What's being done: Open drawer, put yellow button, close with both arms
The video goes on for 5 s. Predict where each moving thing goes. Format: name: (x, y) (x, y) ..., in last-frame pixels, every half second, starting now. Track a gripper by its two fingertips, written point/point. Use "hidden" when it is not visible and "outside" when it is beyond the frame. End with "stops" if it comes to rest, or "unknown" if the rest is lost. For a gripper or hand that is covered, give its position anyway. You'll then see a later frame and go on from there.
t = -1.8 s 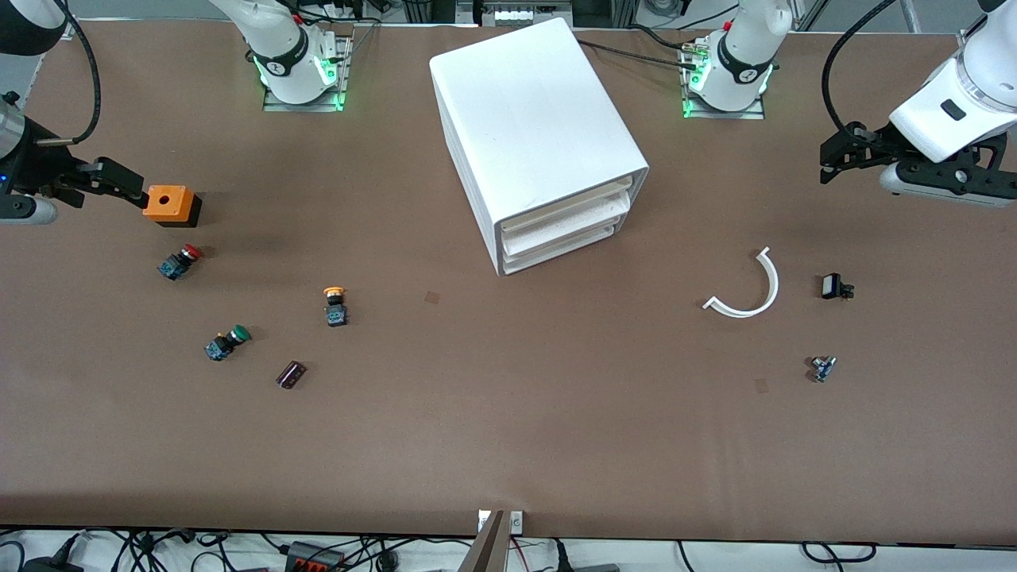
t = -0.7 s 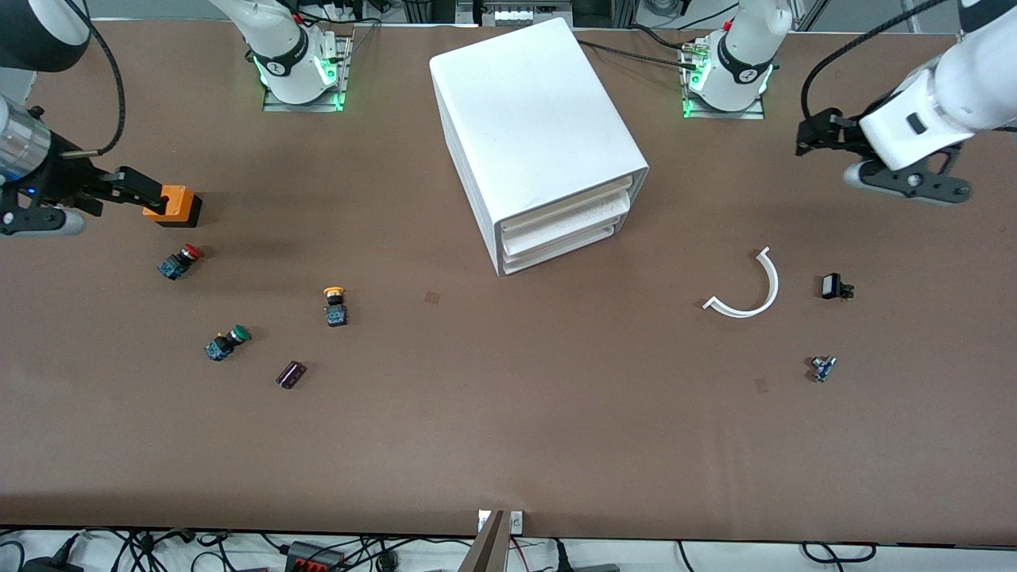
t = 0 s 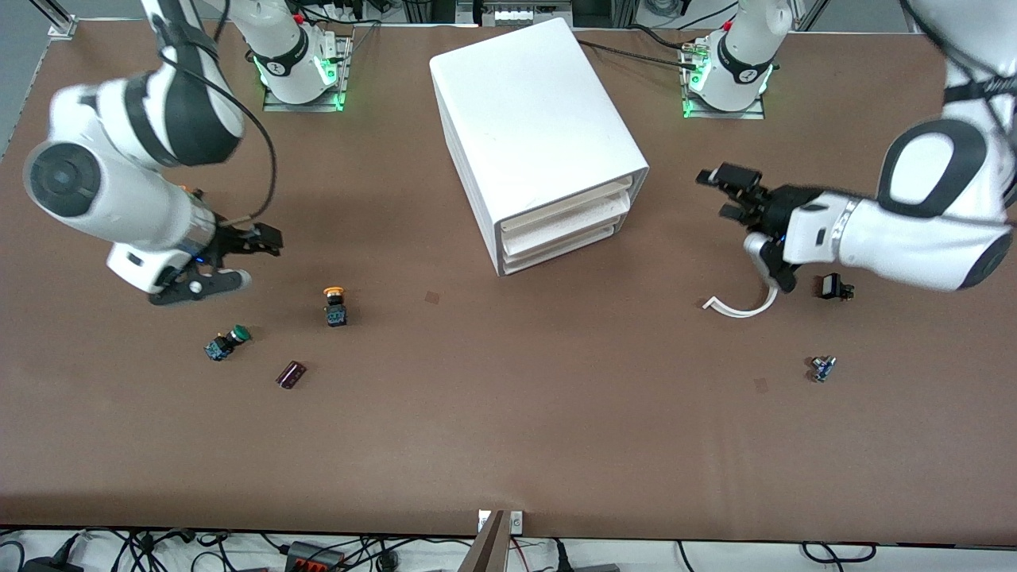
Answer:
yellow push button: (335, 307) (335, 307) (335, 307) (335, 307) (348, 315) (363, 325) (378, 335) (474, 278) (538, 244) (578, 239) (583, 242)
white drawer: (539, 145) (539, 145) (539, 145) (539, 145) (551, 167) (566, 194) (581, 220) stops
robot's left gripper: (697, 179)/(717, 210) (640, 218)/(644, 243) (606, 203)/(605, 218) (583, 190)/(583, 198) (591, 201)/(591, 206) (626, 262)/(627, 266) (643, 272)/(648, 292) (704, 262)/(732, 291) (770, 284)/(821, 307) (811, 315)/(871, 323) (806, 319)/(861, 320)
robot's right gripper: (223, 263)/(275, 253) (274, 296)/(319, 286) (307, 314)/(347, 305) (318, 312)/(357, 302) (323, 311)/(345, 307) (321, 328)/(341, 324) (368, 336)/(391, 327) (461, 280)/(484, 270) (524, 247)/(548, 237) (566, 244)/(589, 235) (572, 253)/(594, 244)

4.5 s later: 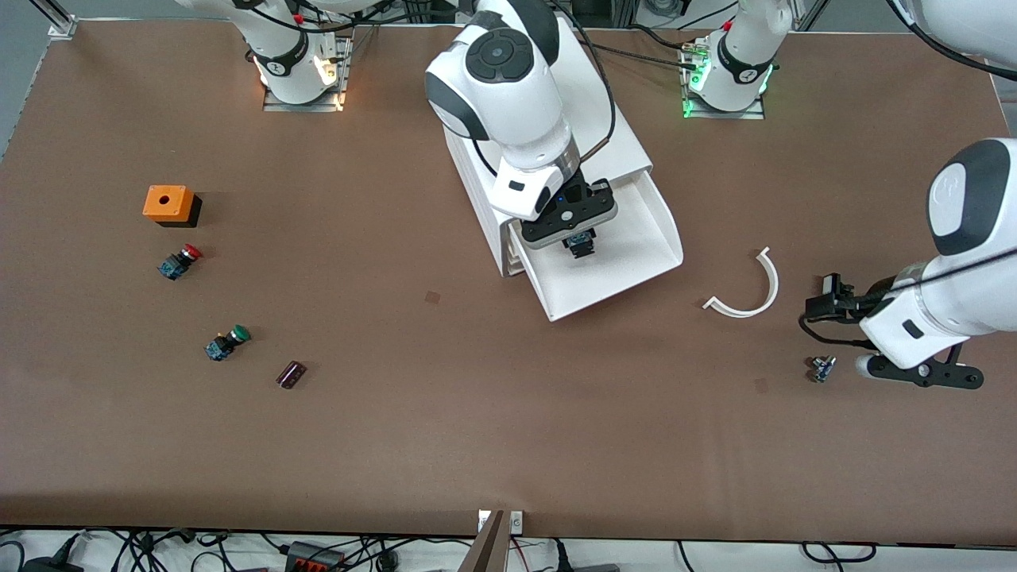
white drawer: (582, 221) (582, 221) (582, 221) (582, 221) (582, 221) (582, 221) (580, 218) (564, 190) (549, 162) (541, 148) (540, 145)
robot's left gripper: (811, 316)/(870, 322) (806, 319)/(861, 320) (804, 319)/(860, 320) (804, 319)/(859, 320) (798, 320)/(853, 317) (734, 331)/(785, 325) (652, 332)/(697, 319) (599, 309)/(643, 293) (560, 252)/(603, 239) (552, 232)/(596, 220) (553, 232)/(597, 219)
robot's right gripper: (567, 244)/(590, 235) (572, 253)/(594, 244) (577, 250)/(598, 241) (563, 258)/(608, 240) (547, 267)/(600, 249) (418, 290)/(476, 285) (290, 329)/(346, 330) (173, 338)/(228, 342) (91, 300)/(149, 310) (42, 250)/(105, 256) (31, 237)/(94, 243)

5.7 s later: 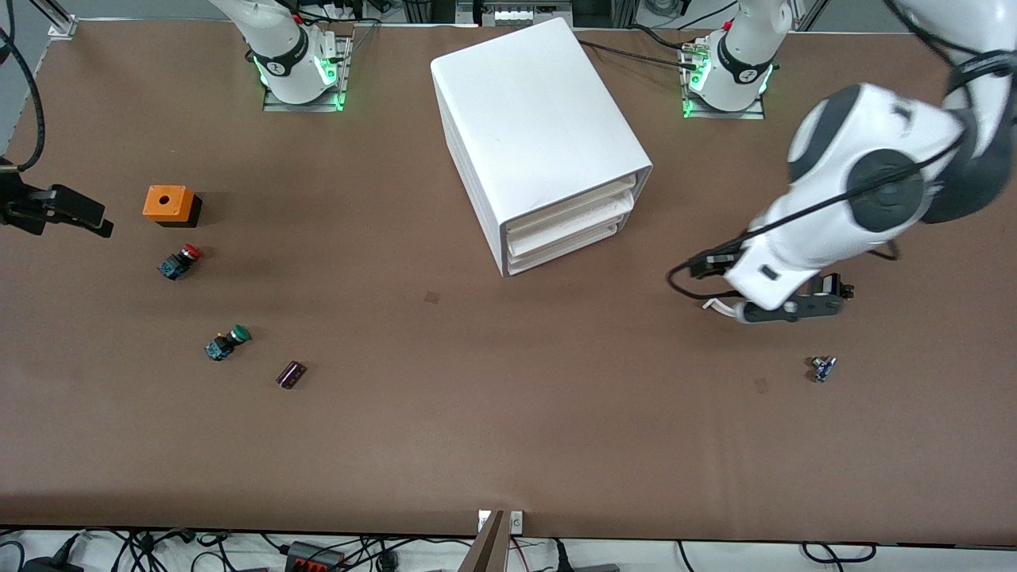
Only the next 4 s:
robot's left gripper: (699, 272)/(753, 267) (818, 250)/(881, 254) (834, 201)/(899, 207) (827, 198)/(891, 204) (826, 197)/(890, 204) stops
robot's right gripper: (44, 229)/(107, 231) (57, 216)/(119, 218) (60, 216)/(122, 218) stops

